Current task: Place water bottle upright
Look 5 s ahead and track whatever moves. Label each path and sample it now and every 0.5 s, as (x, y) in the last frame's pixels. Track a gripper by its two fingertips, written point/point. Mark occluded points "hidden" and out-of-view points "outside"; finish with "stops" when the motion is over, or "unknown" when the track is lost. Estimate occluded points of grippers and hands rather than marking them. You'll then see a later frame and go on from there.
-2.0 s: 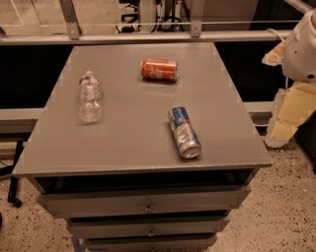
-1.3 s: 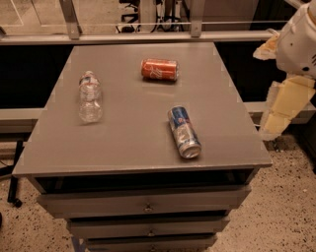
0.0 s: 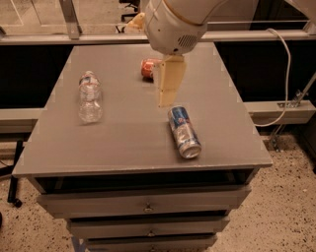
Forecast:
robot gripper with yellow fingers: (125, 30)/(164, 106) (104, 39)/(151, 100) (79, 51)/(135, 96) (54, 65)/(117, 97) (36, 76)/(104, 95) (30, 77)/(100, 85) (29, 72)/(98, 70) (40, 63)/(107, 62) (53, 63)/(118, 63) (67, 67)/(130, 69) (81, 72)/(142, 75)

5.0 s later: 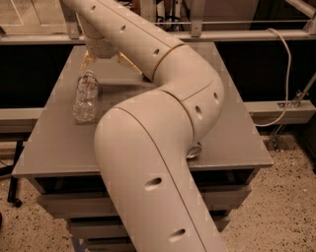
clear plastic water bottle: (86, 97) (74, 104) (62, 111) (60, 113) (58, 115) (57, 117) (57, 117) (57, 117) (57, 117) (57, 117) (54, 115)
robot gripper with yellow fingers: (81, 72)/(142, 75) (79, 82)/(139, 84) (77, 93)/(137, 94) (70, 93)/(132, 98) (64, 94)/(127, 103) (59, 94)/(122, 106) (55, 92)/(116, 108) (55, 90)/(110, 112) (54, 89)/(104, 116) (53, 89)/(94, 122) (53, 96)/(85, 125)

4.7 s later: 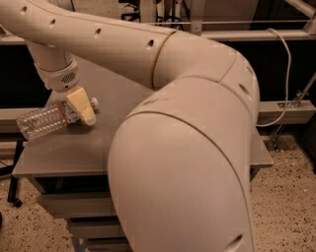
clear plastic water bottle: (56, 117) (53, 115) (50, 113) (53, 104) (75, 78) (94, 59) (112, 50) (129, 47) (130, 44) (129, 37) (154, 20)
robot gripper with yellow fingers: (52, 90)/(91, 124) (54, 99)/(81, 125) (57, 104)/(75, 122) (63, 97)/(75, 110) (81, 72)/(95, 82) (95, 54)/(112, 63) (109, 42)/(127, 52) (122, 35)/(141, 47) (120, 31)/(140, 41) (117, 21)/(138, 30) (144, 8)/(163, 12)

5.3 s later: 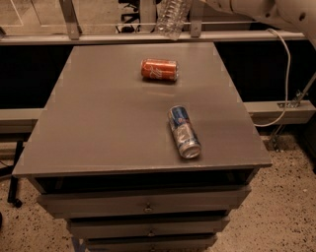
clear plastic water bottle: (176, 7) (193, 5) (207, 7) (220, 11) (233, 15) (242, 25) (241, 24) (234, 27) (218, 40) (207, 52) (203, 64)
robot gripper with yellow fingers: (168, 0)/(185, 0) (185, 0)/(200, 0) (198, 0)/(213, 0) (209, 1)/(224, 0) (220, 2)/(236, 0) (230, 15)/(243, 6) (230, 14)/(242, 5) (222, 15)/(236, 6) (207, 31)/(221, 21) (195, 48)/(210, 38) (192, 61)/(206, 50)

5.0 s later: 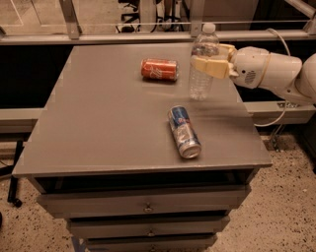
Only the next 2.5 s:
clear plastic water bottle: (203, 64) (204, 68) (204, 71) (204, 74) stops
robot gripper with yellow fingers: (192, 61)/(206, 50) (193, 66)/(207, 54) (194, 69)/(208, 57) (193, 71)/(209, 57) (193, 80)/(211, 54) (211, 83)/(227, 46)

